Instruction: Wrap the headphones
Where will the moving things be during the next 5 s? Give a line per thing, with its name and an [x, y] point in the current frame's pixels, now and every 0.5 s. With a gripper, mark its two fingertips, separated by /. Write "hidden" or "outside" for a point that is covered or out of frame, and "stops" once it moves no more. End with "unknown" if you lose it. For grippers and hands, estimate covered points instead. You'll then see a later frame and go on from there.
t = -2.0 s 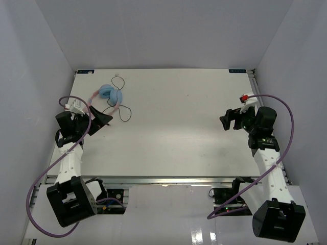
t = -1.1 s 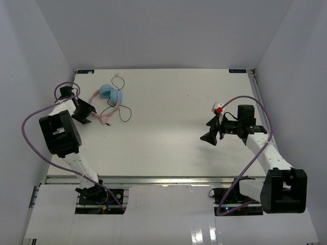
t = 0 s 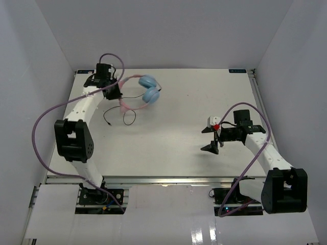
pink and blue cat-ear headphones with cable: [139, 93] [152, 99] [157, 101] [156, 101] [156, 106] [156, 126] [170, 135] [174, 138] [178, 138] [179, 141] [181, 139]
robot's left gripper: [119, 97]/[120, 97] [135, 100]/[136, 100] [140, 102]/[141, 102] [140, 103]/[141, 103] [140, 104]/[140, 104] [138, 122]/[139, 122] [156, 127]/[157, 127] [158, 126]/[159, 127] [163, 128]/[164, 128] [165, 132]/[166, 132] [166, 130]/[167, 130]
robot's right gripper: [200, 148]/[201, 132] [196, 120]/[200, 104] [180, 116]/[185, 102] [179, 119]/[184, 104] [180, 112]/[180, 112] [196, 92]/[196, 92] [176, 112]/[176, 112] [178, 111]/[178, 111] stops

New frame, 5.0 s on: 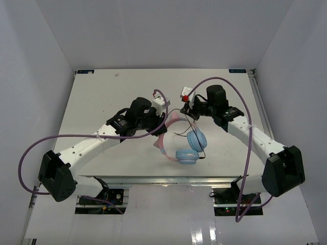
pink and blue cat-ear headphones with cable: [181, 139] [182, 136] [188, 124] [189, 100] [180, 77] [169, 66] [159, 65] [164, 101] [174, 118] [181, 129] [182, 123]
robot's left gripper: [166, 130]/[167, 130] [165, 127]/[166, 127] [170, 114]/[171, 114] [166, 93]/[168, 93] [154, 74]/[155, 74] [144, 71]/[145, 70] [133, 70]/[135, 70] [141, 100]/[142, 100] [156, 115]/[157, 115] [164, 122]/[165, 122] [167, 119]/[168, 120]
robot's right gripper: [181, 111]/[181, 110] [179, 116]/[180, 113] [174, 127]/[173, 118] [175, 130]/[172, 122] [175, 135]/[172, 127] [172, 135]/[172, 135] [170, 132]/[170, 132] [183, 116]/[184, 116] [188, 105]/[188, 105] [190, 107]/[190, 106] [185, 116]/[186, 111]

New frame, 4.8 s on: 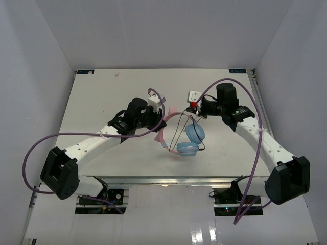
pink and blue cat-ear headphones with cable: [180, 133] [185, 108] [188, 84] [178, 68] [174, 92] [175, 121] [178, 133] [180, 141] stops
robot's left gripper: [165, 124]/[166, 124] [168, 107]/[169, 108] [166, 80]/[167, 80] [156, 72]/[157, 71] [154, 93]/[155, 93] [158, 119]/[159, 119] [163, 126]/[164, 127] [165, 136]/[165, 136] [161, 135]/[169, 138] [156, 125]/[167, 130] [146, 128]/[157, 134]
robot's right gripper: [186, 110]/[186, 109] [181, 127]/[182, 117] [177, 128]/[177, 123] [177, 122]/[177, 122] [182, 122]/[182, 122] [189, 111]/[189, 111] [185, 113]/[185, 113] [188, 119]/[188, 117] [197, 129]/[198, 117] [205, 128]/[209, 112] [208, 112]/[222, 103]

